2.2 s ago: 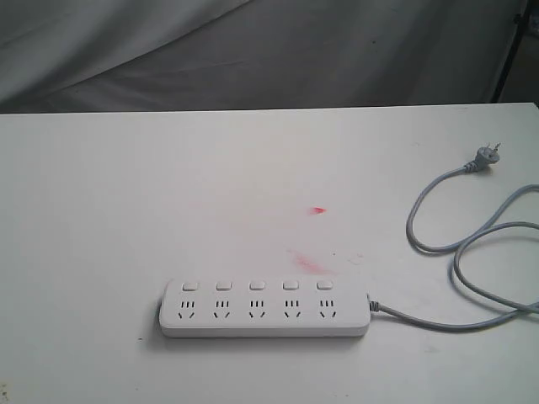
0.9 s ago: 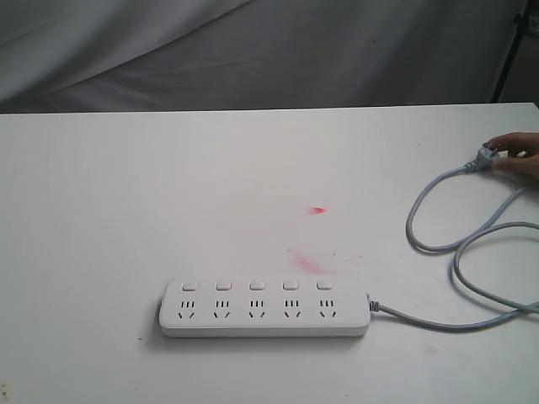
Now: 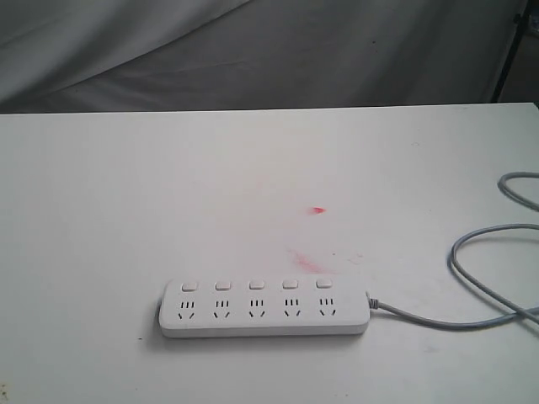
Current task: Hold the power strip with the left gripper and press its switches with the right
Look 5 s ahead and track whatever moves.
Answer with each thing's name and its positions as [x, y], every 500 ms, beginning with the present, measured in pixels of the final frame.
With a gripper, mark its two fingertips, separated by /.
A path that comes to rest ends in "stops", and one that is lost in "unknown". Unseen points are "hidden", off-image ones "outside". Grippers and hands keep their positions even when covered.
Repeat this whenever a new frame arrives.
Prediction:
robot's left gripper: outside outside outside outside outside outside outside [95, 137]/[104, 200] [149, 217]/[151, 271] [175, 253]/[169, 310] [178, 269]/[172, 328]

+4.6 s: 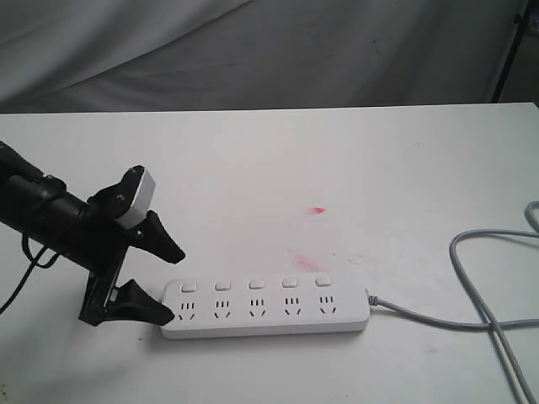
robot's left gripper: [182, 261]/[173, 320] [179, 266]/[174, 325] [185, 268]/[180, 326] [193, 277]/[187, 336] [192, 280]/[188, 332] stops

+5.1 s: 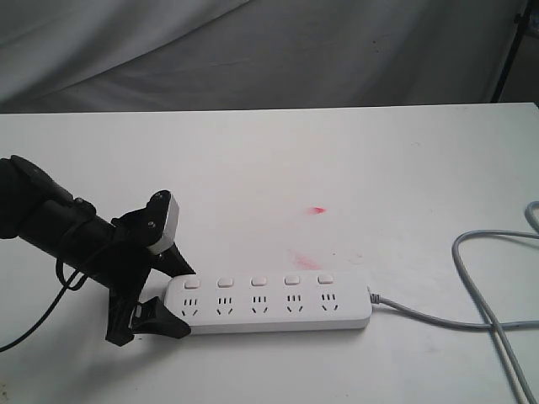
robot's right gripper: outside outside outside outside outside outside [262, 89]/[262, 89] [221, 175]/[221, 175] [213, 224]/[228, 150] [211, 217]/[230, 143] [214, 241]/[231, 172]

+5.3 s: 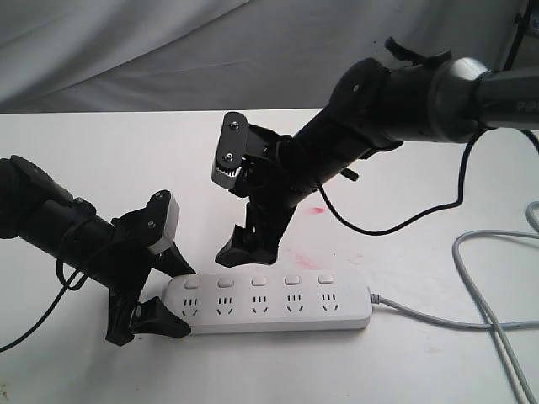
robot's right gripper: [219, 262]/[232, 195] [200, 259]/[215, 193] [175, 274]/[189, 204] [180, 278]/[193, 210] [183, 279]/[196, 212] [188, 282]/[198, 214] [191, 284]/[199, 216] [184, 286]/[192, 216] [187, 286]/[194, 216] [191, 283]/[198, 214] [186, 285]/[192, 214]

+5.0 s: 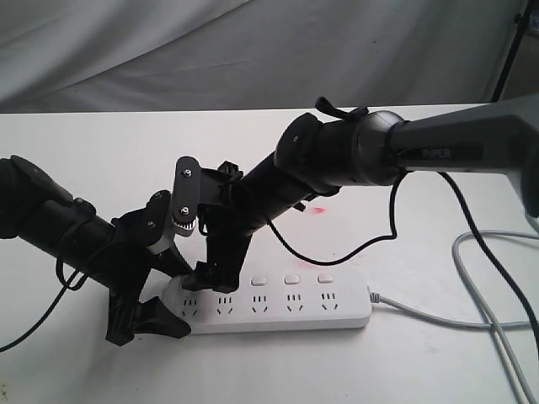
robot's right gripper: [186, 285]/[192, 214] [176, 274]/[188, 202] [183, 275]/[194, 204] [212, 267]/[222, 201] [214, 270]/[224, 204] [217, 274]/[226, 208] [217, 276]/[227, 211] [224, 280]/[232, 215] [223, 283]/[228, 216] [221, 282]/[227, 216] [210, 272]/[217, 202]

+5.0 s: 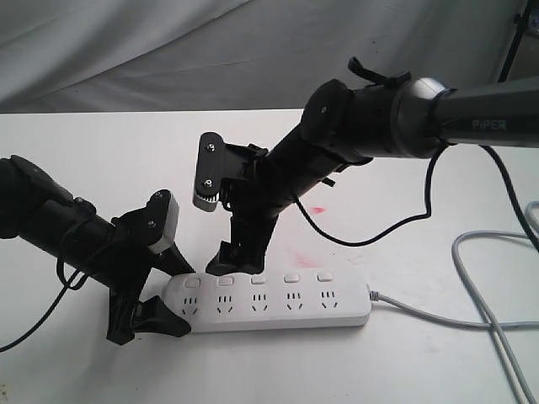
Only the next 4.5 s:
robot's right gripper: [210, 272]/[217, 202] [212, 272]/[220, 203] [245, 266]/[253, 202] [247, 270]/[255, 207] [247, 271]/[255, 207] [250, 272]/[258, 209] [248, 276]/[257, 214] [253, 284]/[258, 222] [249, 282]/[255, 219] [246, 272]/[250, 205]

